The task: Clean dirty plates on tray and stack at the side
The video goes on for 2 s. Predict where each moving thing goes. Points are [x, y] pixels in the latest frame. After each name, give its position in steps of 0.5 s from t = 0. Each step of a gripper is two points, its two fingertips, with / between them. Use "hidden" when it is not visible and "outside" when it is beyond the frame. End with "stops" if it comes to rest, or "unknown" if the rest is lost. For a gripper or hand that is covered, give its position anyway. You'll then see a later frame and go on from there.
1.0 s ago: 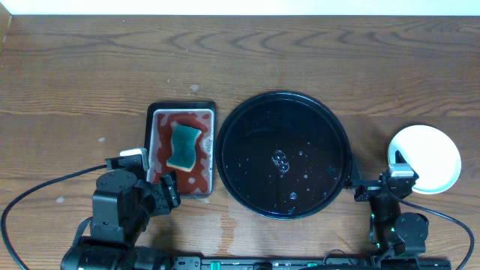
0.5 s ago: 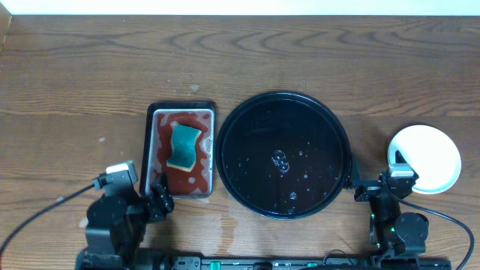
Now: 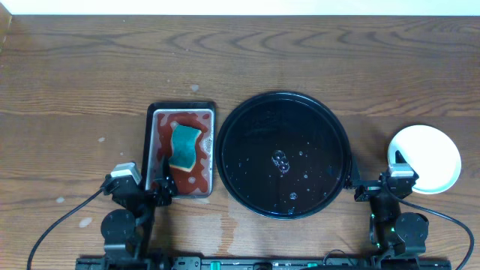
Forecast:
robot's left gripper: [139, 156]/[169, 155] [144, 148]/[176, 151] stops

